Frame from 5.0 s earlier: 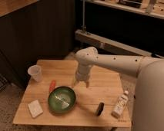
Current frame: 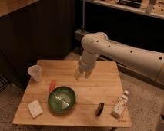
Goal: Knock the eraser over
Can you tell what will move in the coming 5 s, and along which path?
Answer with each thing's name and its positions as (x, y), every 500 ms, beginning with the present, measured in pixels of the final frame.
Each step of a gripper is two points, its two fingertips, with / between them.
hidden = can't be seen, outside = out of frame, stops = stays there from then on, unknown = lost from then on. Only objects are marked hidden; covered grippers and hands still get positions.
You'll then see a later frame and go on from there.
robot's right gripper: (86, 78)/(75, 81) (86, 82)/(81, 83) (87, 86)/(83, 87) (88, 88)/(84, 89) (87, 89)/(83, 90) (88, 89)/(84, 90) (95, 88)/(91, 88) (103, 88)/(100, 88) (110, 93)/(106, 92) (116, 101)/(113, 101) (120, 107)/(117, 108)

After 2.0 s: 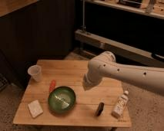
robot's right gripper: (87, 89)/(83, 90) (88, 89)/(84, 90) (95, 88)/(91, 88) (103, 88)/(100, 88) (110, 93)/(106, 92) (116, 101)/(113, 101) (120, 107)/(117, 108) (120, 113)/(117, 113) (116, 110)/(113, 110) (113, 108)/(110, 109) (111, 108)/(108, 108)

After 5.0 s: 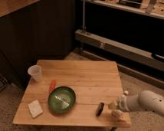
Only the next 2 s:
robot's right gripper: (111, 108)/(108, 108) (110, 107)/(107, 108) (108, 106)/(105, 106) (106, 105)/(103, 106) (105, 104)/(102, 105)

